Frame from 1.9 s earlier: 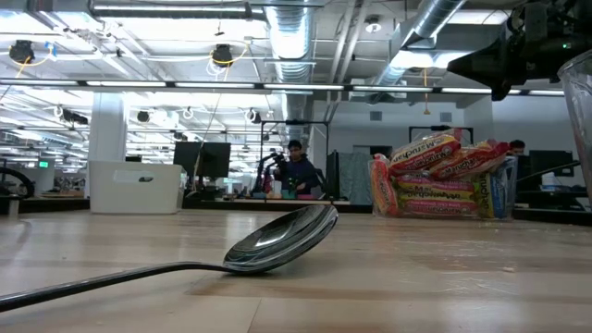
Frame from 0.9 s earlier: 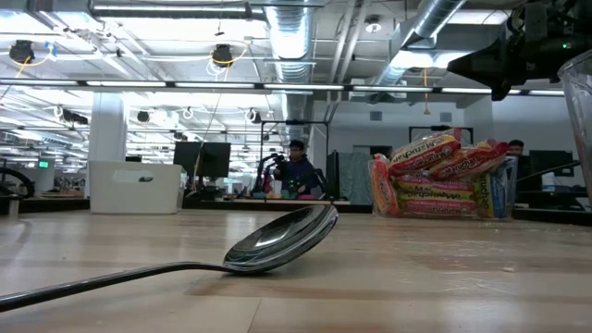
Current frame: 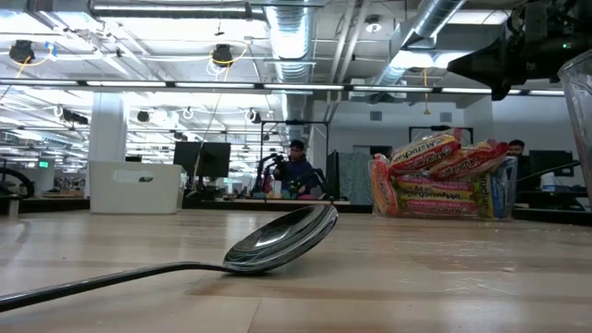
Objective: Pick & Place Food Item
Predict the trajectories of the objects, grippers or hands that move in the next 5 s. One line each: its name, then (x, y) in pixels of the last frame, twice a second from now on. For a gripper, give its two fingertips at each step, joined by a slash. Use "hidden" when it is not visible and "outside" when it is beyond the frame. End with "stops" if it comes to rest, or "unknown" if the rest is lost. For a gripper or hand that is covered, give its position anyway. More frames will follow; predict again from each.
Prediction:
robot's left gripper: outside (143, 40)/outside (112, 170)/(123, 124) (97, 200)/(105, 170) (148, 193)/(165, 165) (241, 37)/outside (232, 110)/(266, 69) (173, 218)/(193, 213) (176, 234)/(196, 233) (182, 234)/(205, 229) (167, 265)/(188, 267)

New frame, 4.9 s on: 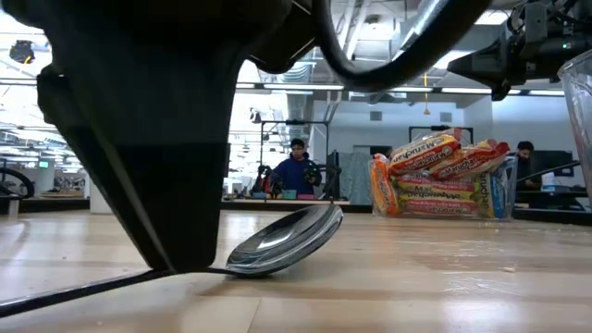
metal spoon: (171, 265) (162, 256) (158, 253) (153, 248) (153, 248) (153, 248) (153, 247) (153, 247) (153, 247) (142, 192) hidden
robot's left gripper: (162, 269)/(183, 271) (164, 258)/(182, 263) (159, 253)/(176, 258) (159, 237)/(174, 241) (161, 244)/(176, 250) (145, 263)/(160, 270) (143, 264)/(153, 270) (141, 268)/(144, 270) (141, 269)/(143, 270) (139, 260)/(141, 261) (176, 67)/(178, 65)

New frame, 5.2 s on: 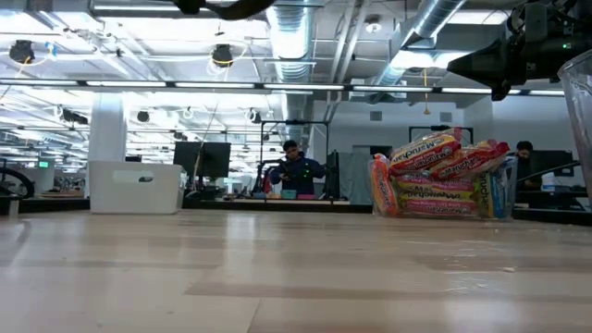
metal spoon: hidden hidden (234, 47) (227, 52) (198, 60) (177, 97) (160, 140) (150, 166) hidden hidden hidden
robot's left gripper: (192, 20)/(194, 18) (213, 3)/(214, 1) (250, 44)/(251, 43) (246, 54)/(246, 54) (197, 60)/(198, 60) (176, 109)/(177, 109) (160, 152)/(161, 152) (148, 173)/(150, 173) (140, 181)/(142, 181) (140, 180)/(146, 181) (155, 167)/(159, 167)

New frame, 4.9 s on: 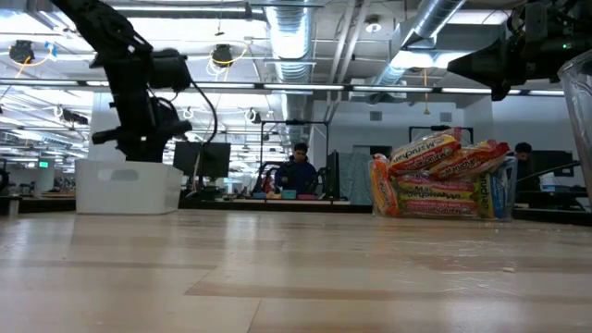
robot's left gripper: (149, 175)/(155, 175) (186, 106)/(187, 106) (206, 38)/(206, 38) (209, 34)/(209, 34) (205, 19)/(205, 19) (187, 25)/(187, 24) outside outside outside (150, 20)/(150, 20) (165, 74)/(165, 73)

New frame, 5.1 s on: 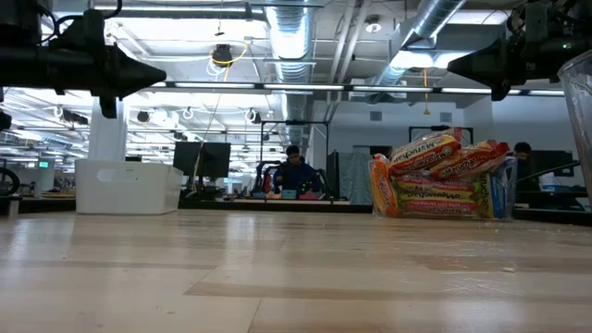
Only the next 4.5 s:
robot's left gripper: (166, 76)/(166, 76) (172, 96)/(172, 96) (174, 109)/(174, 109) stops
robot's right gripper: (446, 67)/(446, 67) (446, 67)/(446, 67) (446, 67)/(446, 67) (448, 65)/(448, 65) (462, 52)/(462, 52) (458, 51)/(458, 51) (453, 96)/(453, 96) stops

